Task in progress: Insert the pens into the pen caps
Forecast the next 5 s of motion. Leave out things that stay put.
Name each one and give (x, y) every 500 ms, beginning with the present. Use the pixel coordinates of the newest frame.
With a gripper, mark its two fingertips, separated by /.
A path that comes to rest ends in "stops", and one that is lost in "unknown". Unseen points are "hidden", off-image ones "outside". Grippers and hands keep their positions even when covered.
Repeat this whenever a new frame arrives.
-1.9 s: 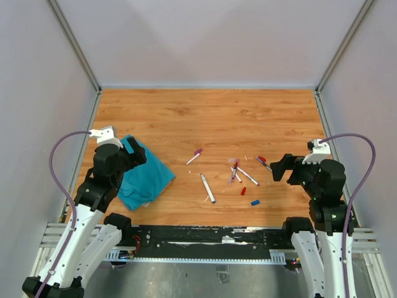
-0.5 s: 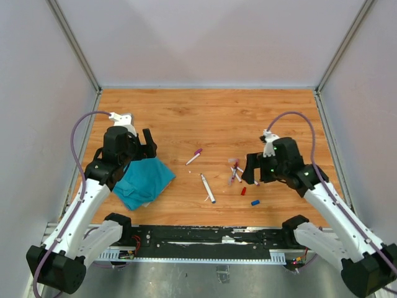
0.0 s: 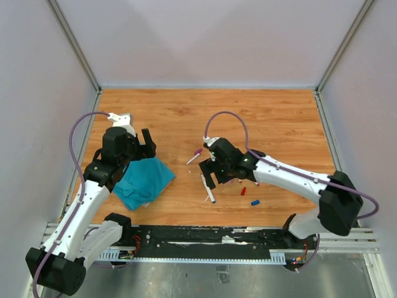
thick white marker pen: (208, 188) (208, 188) (208, 188) (208, 188) (208, 188) (218, 182) (225, 174) (225, 171) (219, 167) (215, 168) (212, 169)
robot's left gripper: (133, 147)/(155, 145) (132, 147)/(154, 145) (132, 148)/(153, 145) (132, 148)/(153, 145) (130, 148)/(151, 144) (133, 144)/(154, 142) (159, 153)/(177, 155) (197, 168)/(211, 178) (208, 170)/(218, 179) (214, 175)/(220, 180) (215, 176)/(216, 177)
robot's right gripper: (208, 184)/(224, 174) (200, 180)/(214, 172) (201, 181)/(210, 176) (203, 183)/(208, 180) (204, 183)/(206, 182) (213, 175)/(215, 173) (222, 167)/(225, 166) (226, 163)/(227, 163) (220, 159)/(221, 159) (214, 161)/(215, 161) (212, 162)/(214, 162)

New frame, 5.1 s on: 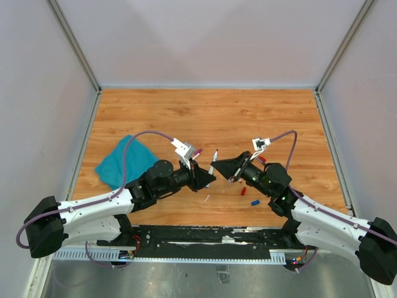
thick white marker pen: (212, 169) (200, 170) (194, 170) (191, 170) (189, 170) (189, 170) (188, 169) (186, 167) (172, 154) (160, 150) (155, 149)
robot's left gripper: (214, 176)/(215, 177) (201, 177)/(203, 178) (191, 176)/(194, 177) (190, 177)/(192, 178) (189, 177)/(191, 178) (189, 177)/(191, 178) (189, 177)/(191, 178) (186, 174)/(188, 175) (173, 161)/(176, 162) (163, 157)/(165, 157) (158, 156)/(160, 157)
robot's right gripper: (212, 162)/(214, 162) (225, 166)/(234, 164) (248, 182)/(260, 184) (249, 199)/(264, 198) (248, 201)/(262, 199) (248, 204)/(261, 202) (250, 204)/(257, 202) (243, 197)/(250, 195) (217, 205)/(221, 199) (208, 209)/(209, 202) (208, 212)/(209, 199)

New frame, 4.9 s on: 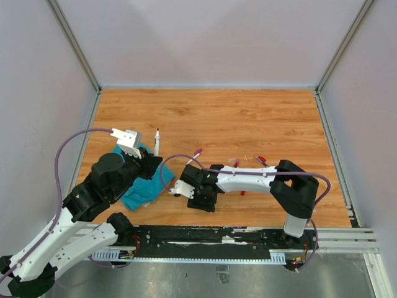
thick white marker pen: (156, 149) (149, 148) (148, 148) (148, 148) (148, 148) (149, 149) (154, 150) (174, 156) (178, 156) (189, 162) (197, 168)
blue pen cap: hidden hidden (208, 204) (208, 204) (208, 204) (207, 204) hidden hidden (212, 166) (212, 154) (220, 143)
robot's left gripper: (159, 156)/(161, 157) (152, 155)/(154, 155) (151, 154)/(153, 155) (151, 155)/(153, 156) (151, 155)/(153, 156) (151, 155)/(153, 156) (156, 156)/(159, 157) (174, 164)/(176, 165) (179, 162)/(181, 164) (192, 170)/(194, 171) (201, 173)/(202, 175)
robot's right gripper: (208, 211)/(209, 199) (203, 201)/(214, 187) (206, 197)/(222, 195) (201, 202)/(215, 202) (203, 205)/(211, 204) (205, 205)/(208, 205) (210, 206)/(213, 204) (212, 187)/(214, 185) (209, 167)/(211, 166) (211, 153)/(213, 152) (217, 143)/(219, 141)

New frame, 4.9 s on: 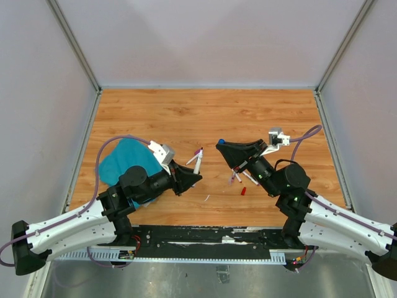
blue pen cap: (221, 143) (215, 142) (212, 143) (209, 144) (207, 146) (205, 148) (203, 150) (204, 151) stops
robot's right gripper: (218, 144)/(219, 142) (211, 142)/(212, 141) (205, 142)/(207, 141) (205, 145)/(206, 143) (203, 148)/(205, 147) (201, 152)/(202, 151) (204, 162)/(212, 155) (212, 149)/(222, 142) (198, 146)/(208, 141) (199, 146)/(205, 144) (199, 148)/(202, 147)

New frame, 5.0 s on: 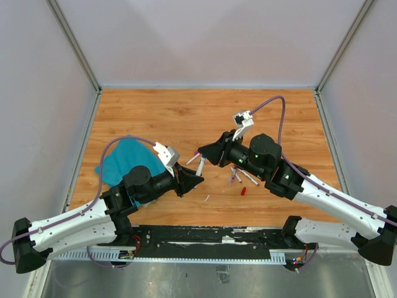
thick white marker pen: (200, 170) (200, 171) (202, 174) (201, 181) (201, 187) (201, 193) (197, 178) (194, 169) (192, 159) (187, 141) (181, 136)
blue pen cap: (204, 153) (205, 154) (207, 159) (207, 166) (207, 173) (208, 179) (200, 162) (196, 154) (193, 145) (190, 131) hidden
robot's left gripper: (202, 175)/(203, 177) (202, 176)/(203, 178) (202, 180)/(204, 181) (203, 184)/(205, 186) (202, 193)/(203, 195) (201, 198)/(203, 200) (204, 181)/(205, 183) (195, 176)/(197, 177) (189, 170)/(192, 170) (186, 147)/(188, 148) (178, 141)/(181, 141)
robot's right gripper: (199, 148)/(202, 147) (200, 151)/(202, 150) (202, 156)/(204, 155) (202, 162)/(204, 161) (201, 173)/(203, 172) (203, 177)/(205, 176) (211, 177)/(220, 172) (237, 169)/(252, 166) (238, 178)/(258, 176) stops

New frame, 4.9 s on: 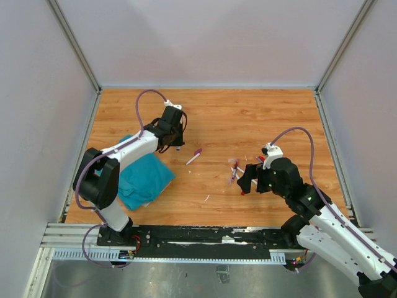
robot's left gripper: (179, 141)/(181, 141) (181, 145)/(183, 145) (182, 146)/(184, 146) (181, 146)/(184, 145) (180, 145)/(185, 145) (180, 144)/(186, 144) (178, 123)/(187, 123) (171, 136)/(181, 137) (164, 143)/(174, 145) (159, 146)/(169, 148) (158, 147)/(168, 148)
robot's right gripper: (239, 181)/(258, 176) (238, 184)/(258, 180) (238, 185)/(258, 181) (238, 186)/(258, 182) (238, 187)/(258, 183) (238, 187)/(258, 183) (239, 186)/(259, 182) (244, 180)/(263, 174) (247, 178)/(264, 173) (248, 176)/(262, 172) (245, 180)/(256, 176)

